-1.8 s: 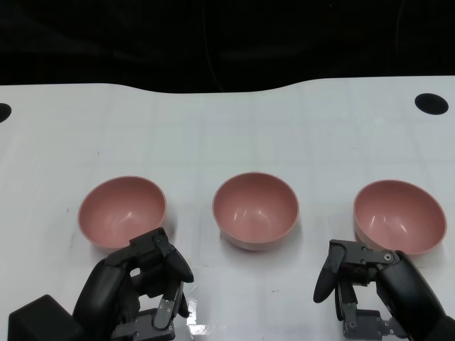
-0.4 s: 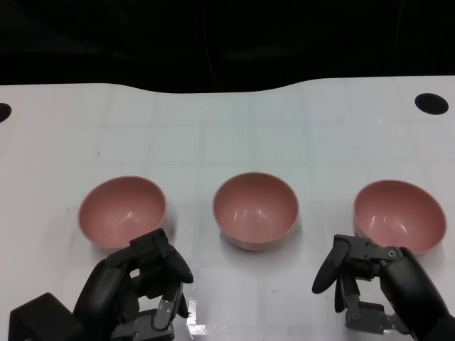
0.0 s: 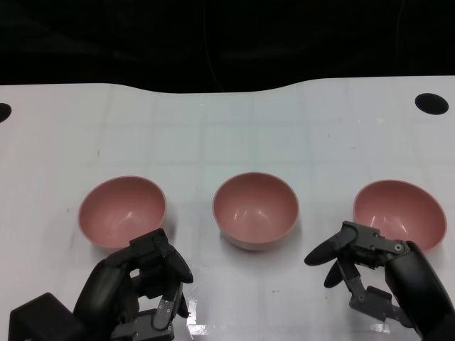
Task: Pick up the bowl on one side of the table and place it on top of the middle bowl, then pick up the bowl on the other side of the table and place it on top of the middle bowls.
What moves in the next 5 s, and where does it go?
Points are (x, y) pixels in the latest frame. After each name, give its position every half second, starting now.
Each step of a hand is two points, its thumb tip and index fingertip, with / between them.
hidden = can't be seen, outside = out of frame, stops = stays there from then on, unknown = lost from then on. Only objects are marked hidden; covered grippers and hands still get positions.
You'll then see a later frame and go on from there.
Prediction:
pink bowl: (400, 220) (400, 220) (400, 220) (400, 220) (400, 220) (400, 220) (396, 214) (386, 201) (376, 187) (339, 173) (293, 173)
right robot hand: (327, 285)/(306, 261) (335, 257)/(319, 218) (353, 249)/(343, 185) (372, 262)/(365, 192) (380, 272)/(374, 204) (379, 277)/(372, 218) (368, 268)/(362, 221) (360, 249)/(355, 210) (352, 230)/(349, 199) (321, 215)/(318, 187) (284, 213)/(277, 186)

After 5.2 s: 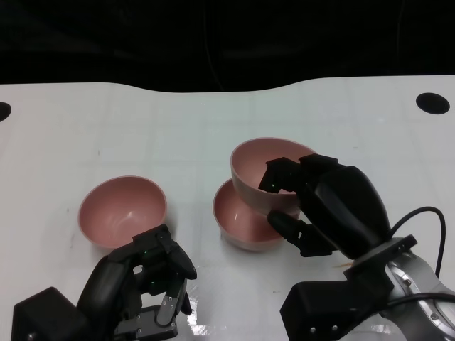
pink bowl: (277, 177) (262, 193) (259, 205) stops
left robot hand: (190, 313)/(194, 278) (191, 313)/(196, 278) (192, 313)/(197, 278) (192, 313)/(197, 278) (192, 313)/(197, 278) (191, 311)/(195, 276) (187, 301)/(194, 269) (184, 279)/(198, 255) (181, 281)/(186, 210) (153, 271)/(163, 189) (139, 272)/(150, 200)
right robot hand: (270, 216)/(262, 188) (259, 230)/(247, 206) (252, 248)/(237, 228) (259, 264)/(236, 224) (259, 253)/(237, 200) (279, 266)/(257, 213) (304, 277)/(282, 249) (326, 275)/(300, 277) (331, 270)/(306, 282) (333, 268)/(306, 283) (333, 266)/(306, 282)

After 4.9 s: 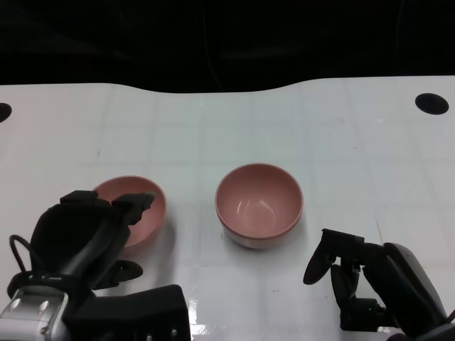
pink bowl: (122, 215) (121, 217) (114, 221) (118, 194) (159, 174) (197, 159) (224, 164) (240, 171) (247, 180) (245, 189) (253, 196)
left robot hand: (141, 271)/(153, 196) (132, 275)/(142, 218) (132, 268)/(142, 239) (137, 242)/(142, 214) (173, 224)/(177, 196) (206, 210)/(210, 183) (228, 215)/(234, 188) (241, 220)/(248, 194) (247, 227)/(257, 200) (244, 232)/(255, 206) (247, 235)/(267, 205)

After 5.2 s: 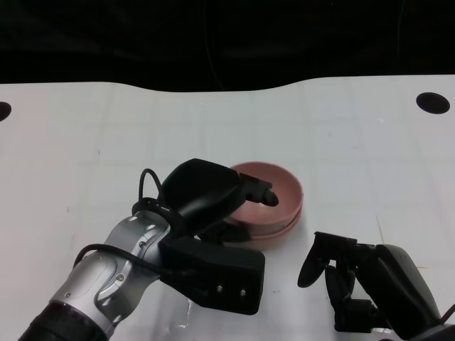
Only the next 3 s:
left robot hand: (250, 236)/(275, 203) (246, 242)/(277, 194) (242, 234)/(271, 171) (218, 237)/(240, 176) (190, 250)/(207, 214) (169, 254)/(191, 245) (166, 298)/(186, 264)
right robot hand: (328, 267)/(301, 285) (327, 267)/(300, 286) (327, 267)/(300, 286) (327, 267)/(300, 286) (327, 268)/(300, 286) (333, 274)/(305, 285) (344, 310)/(311, 288)

